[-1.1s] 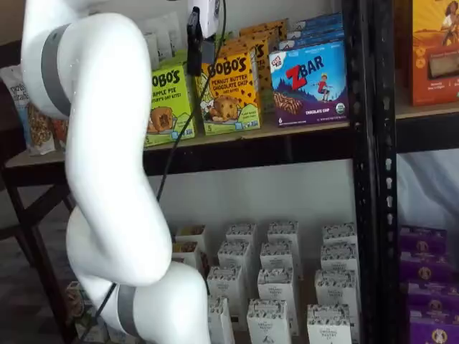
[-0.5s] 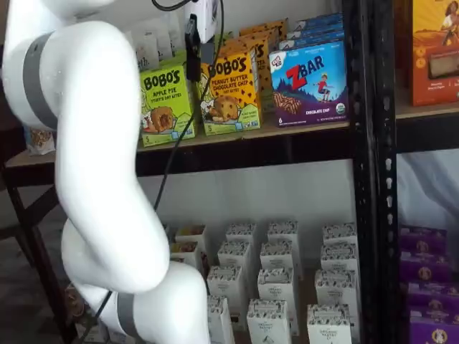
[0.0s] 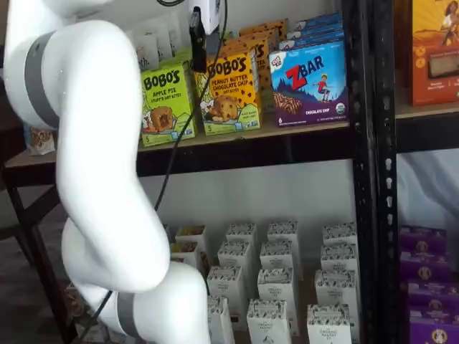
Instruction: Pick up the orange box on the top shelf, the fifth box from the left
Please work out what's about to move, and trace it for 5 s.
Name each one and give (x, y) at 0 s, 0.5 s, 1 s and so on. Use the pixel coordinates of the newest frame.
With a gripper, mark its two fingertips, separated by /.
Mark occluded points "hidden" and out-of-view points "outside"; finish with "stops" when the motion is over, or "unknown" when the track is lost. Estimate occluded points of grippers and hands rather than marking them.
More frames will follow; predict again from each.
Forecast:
gripper: (202, 69)/(214, 52) (212, 55)/(222, 36) (217, 53)/(227, 38) (221, 60)/(231, 46) (226, 67)/(236, 52) (232, 73)/(240, 60) (234, 78)/(242, 65) (235, 78)/(242, 67) stops

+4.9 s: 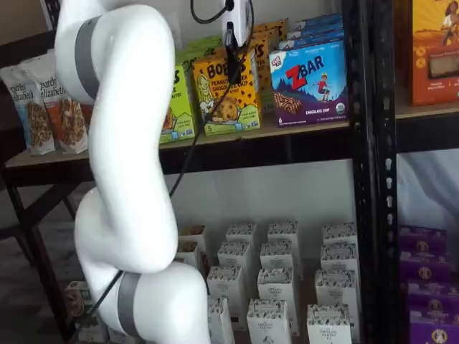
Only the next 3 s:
orange Bobo's peanut butter chocolate chip box: (228, 93) (227, 93) (227, 93) (223, 91) (219, 88) (212, 91) (205, 94)
gripper: (237, 79)/(243, 68) (237, 78)/(241, 71) (236, 78)/(241, 71) (233, 74)/(237, 68) (226, 71)/(231, 64) (220, 70)/(225, 63) (211, 75)/(217, 67)

